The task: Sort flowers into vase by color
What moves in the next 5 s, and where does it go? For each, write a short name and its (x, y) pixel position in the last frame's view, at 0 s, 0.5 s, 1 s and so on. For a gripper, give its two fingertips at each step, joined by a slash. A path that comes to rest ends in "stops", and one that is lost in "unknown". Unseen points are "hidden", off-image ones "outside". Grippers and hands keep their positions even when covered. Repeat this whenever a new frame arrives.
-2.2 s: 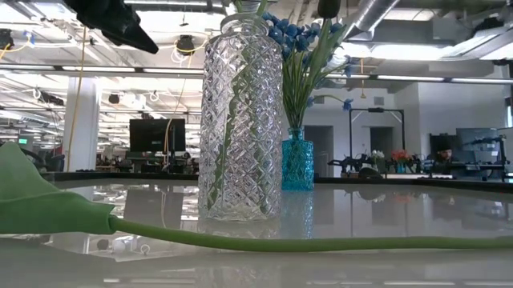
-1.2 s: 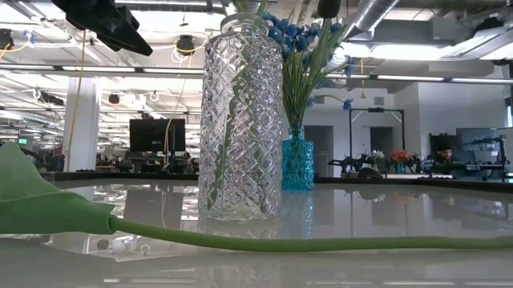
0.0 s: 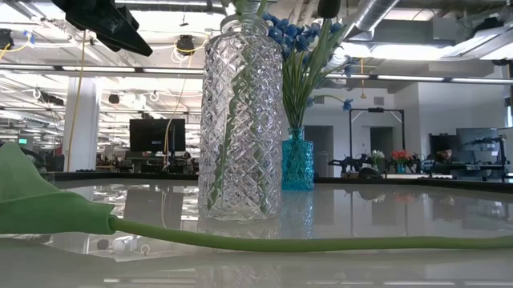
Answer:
red tulip with green stem: (120, 214) (120, 214) (120, 214) (120, 214) (120, 214) (120, 214) (120, 214) (120, 214) (120, 235) (104, 238) (104, 216)
clear cut-glass vase: (241, 120) (241, 120) (241, 120) (241, 120) (241, 120) (241, 120) (241, 120) (241, 120) (263, 119) (276, 118) (276, 118)
flower with long green stem: (249, 12) (249, 18) (249, 24) (248, 37) (243, 59) (240, 72) (240, 72) (240, 72) (266, 72) (279, 72) (279, 72)
robot's left gripper: (151, 52)/(146, 47) (151, 52)/(146, 47) (151, 52)/(146, 47) (151, 52)/(146, 47) (150, 53)/(145, 48) (148, 53)/(142, 47) (113, 44)/(100, 32) (88, 60)/(47, 36) (151, 185)/(112, 191) (140, 235)/(93, 252) (154, 169)/(126, 172)

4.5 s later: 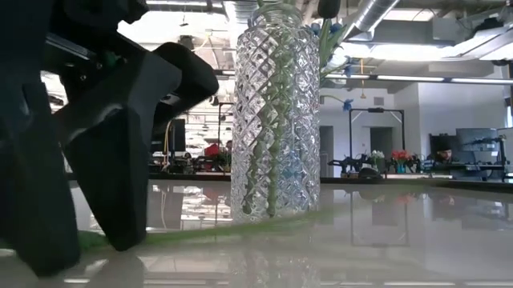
red tulip with green stem: (104, 238) (104, 216) (104, 216) (108, 215) (114, 90) (81, 101) (68, 107) (68, 153) (68, 182) stops
robot's left gripper: (140, 235)/(93, 252) (154, 169)/(126, 172) (175, 180)/(158, 183) (148, 240)/(133, 250) (25, 85)/(24, 85) (28, 84)/(28, 84) (87, 109)/(87, 109) (94, 98)/(90, 98) (111, 92)/(95, 94) (107, 127)/(114, 112) (134, 143)/(123, 143)

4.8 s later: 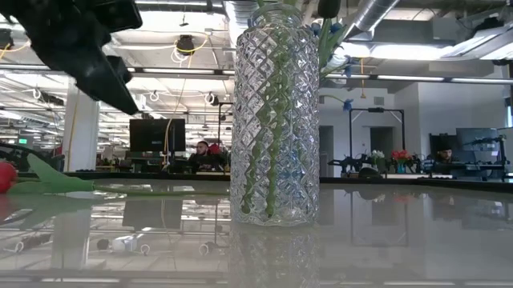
red tulip with green stem: (68, 183) (68, 183) (36, 181) (43, 181) (50, 181) (54, 182) (54, 182) (54, 182) (48, 181) hidden hidden
robot's left gripper: (135, 110)/(127, 99) (114, 191)/(99, 197) (72, 188)/(71, 188) (21, 130)/(21, 130) (115, 140)/(121, 136) (139, 133)/(122, 141) (150, 145)/(132, 156) (152, 181)/(134, 187) (132, 195)/(126, 195) (126, 133)/(126, 133) outside

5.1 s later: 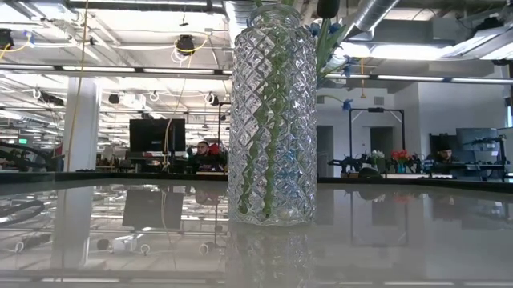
red tulip with green stem: hidden hidden (278, 23) (281, 49) (285, 60) (302, 61) (336, 65) (370, 69) (398, 74) (409, 82) (428, 89)
clear cut-glass vase: (273, 118) (273, 118) (273, 118) (273, 118) (276, 117) (296, 115) (330, 111) (365, 107) (392, 104) (397, 104) (411, 106)
flower with long green stem: (277, 72) (277, 72) (277, 72) (277, 72) (280, 72) (297, 73) (331, 77) (364, 81) (392, 84) (397, 85) (411, 88)

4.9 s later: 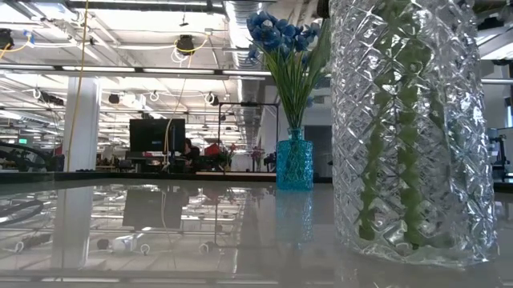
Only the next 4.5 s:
red tulip with green stem: (425, 88) (437, 92) stops
robot's left gripper: outside outside outside (143, 25)/(139, 18) (126, 33)/(126, 33) (123, 60)/(123, 60) (123, 67)/(123, 67) stops
robot's right gripper: outside outside outside (413, 27)/(412, 28) (380, 73)/(380, 74) (383, 100)/(383, 100) (381, 106)/(381, 107) (387, 128)/(387, 130) (391, 138)/(391, 139) (391, 139)/(391, 140)

